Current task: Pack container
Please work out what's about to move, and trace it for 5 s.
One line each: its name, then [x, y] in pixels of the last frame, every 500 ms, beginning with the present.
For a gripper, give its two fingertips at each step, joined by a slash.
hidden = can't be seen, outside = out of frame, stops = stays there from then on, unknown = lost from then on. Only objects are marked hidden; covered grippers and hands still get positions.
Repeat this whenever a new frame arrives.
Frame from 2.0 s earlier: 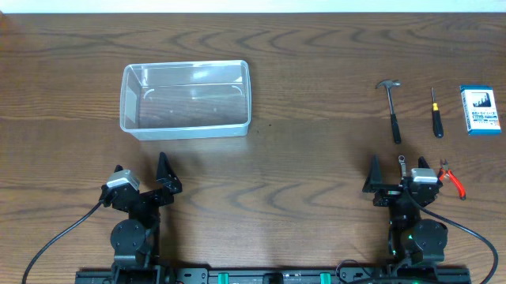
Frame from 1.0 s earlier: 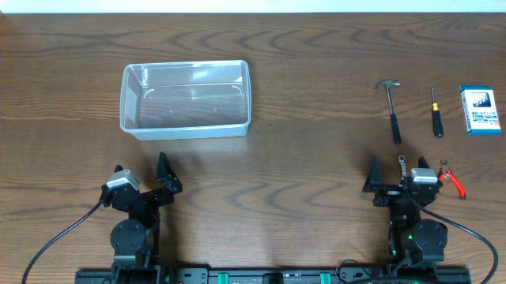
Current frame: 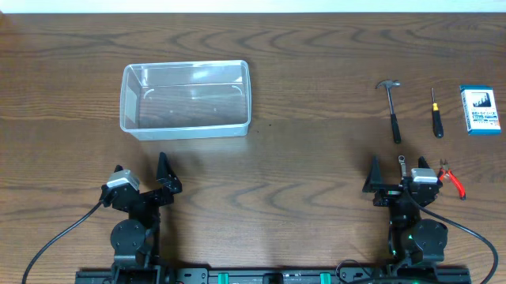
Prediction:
left gripper: [119, 166]/[162, 153] [119, 166]/[162, 153] [119, 166]/[162, 153] [119, 166]/[162, 153] [119, 166]/[162, 153] [119, 166]/[162, 153] [119, 166]/[162, 153] [127, 170]/[169, 160] [135, 166]/[170, 167] [104, 129]/[131, 144] [78, 96]/[97, 122]
right gripper: [375, 156]/[421, 157] [373, 156]/[417, 157] [371, 153]/[413, 154] [380, 135]/[420, 129] [340, 85]/[376, 82] [292, 89]/[329, 89] [269, 84]/[305, 81] [237, 98]/[273, 88] [230, 104]/[265, 92] [230, 95]/[264, 86] [230, 89]/[264, 81]

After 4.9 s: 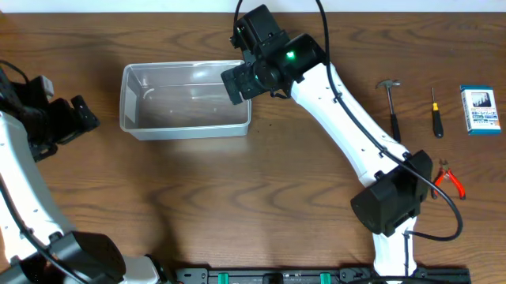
left gripper: [78, 97]/[97, 123] [74, 89]/[93, 115] stops
right gripper: [230, 88]/[264, 80] [230, 95]/[263, 89] [232, 97]/[264, 93] [240, 93]/[269, 90] [244, 89]/[272, 88] [244, 89]/[270, 88] [243, 89]/[266, 87] [243, 88]/[264, 86] [242, 87]/[261, 86] [244, 87]/[255, 86] [246, 87]/[254, 86]

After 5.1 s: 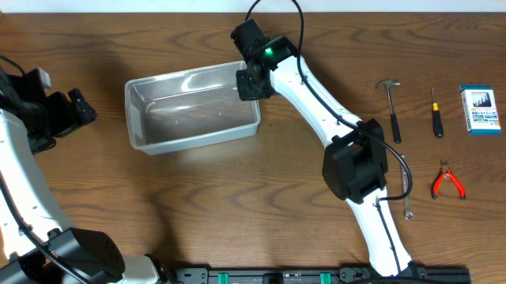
clear plastic container: [192, 107] [194, 106] [211, 98] [228, 111] [252, 108] [284, 128] [273, 141] [275, 139] [279, 134] [284, 129] [284, 127]
right gripper: [247, 88]/[254, 86] [247, 88]/[255, 86] [259, 76]/[266, 74] [276, 80]/[283, 79] [303, 76]/[311, 74] [334, 95]/[341, 94] [329, 112]/[336, 112] [332, 115]/[339, 114] [337, 113]/[344, 113] [342, 111]/[349, 111] [342, 112]/[349, 112]

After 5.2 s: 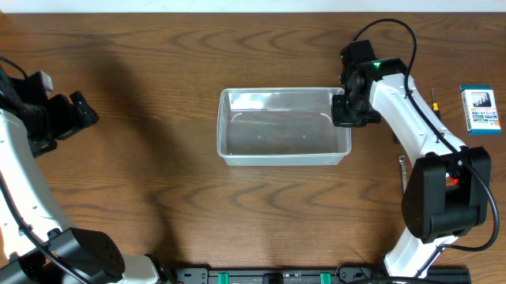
right gripper: [342, 112]/[349, 112] [342, 114]/[349, 114] [340, 115]/[353, 115] [351, 114]/[371, 112] [370, 112]/[397, 109] [387, 105]/[419, 100] [398, 72]/[429, 69] [393, 69]/[421, 67] [387, 80]/[414, 78] [385, 80]/[412, 78] [380, 86]/[407, 83]

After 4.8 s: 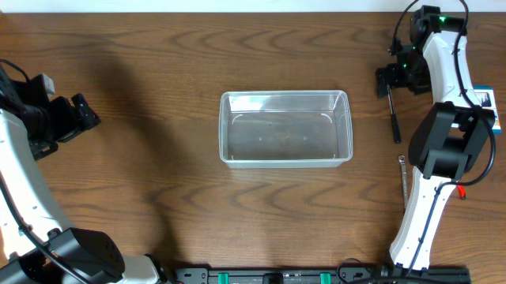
small black-handled hammer: [392, 110] [392, 110] [392, 110] [392, 110] [392, 110] [392, 110] [392, 110] [393, 110] [393, 98] [365, 85] [308, 95]
right gripper: [381, 85]/[408, 83] [379, 87]/[406, 84] [378, 87]/[405, 84] [377, 89]/[403, 87] [376, 91]/[402, 88] [376, 89]/[402, 87] [381, 89]/[398, 87] [386, 90]/[393, 89] [386, 77]/[391, 76] [356, 69]/[361, 66] [300, 95]/[303, 89]

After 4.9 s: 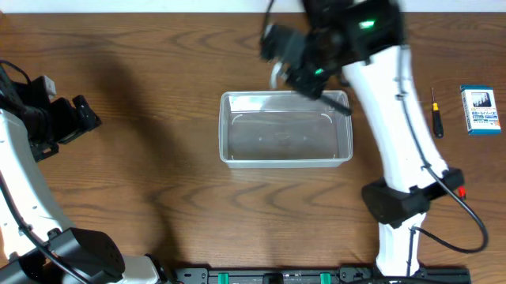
small black-handled hammer: [309, 92] [304, 105] [300, 118] [296, 130] [296, 140] [296, 145] [297, 151] stops
right gripper: [301, 92]/[304, 86] [295, 106]/[297, 100] [288, 119]/[290, 113] [283, 131]/[285, 126] [284, 140]/[285, 135] [283, 145]/[285, 140] [281, 146]/[284, 137] [272, 119]/[282, 105] [312, 81]/[338, 69] [395, 71]/[429, 66] [423, 77]/[453, 74]

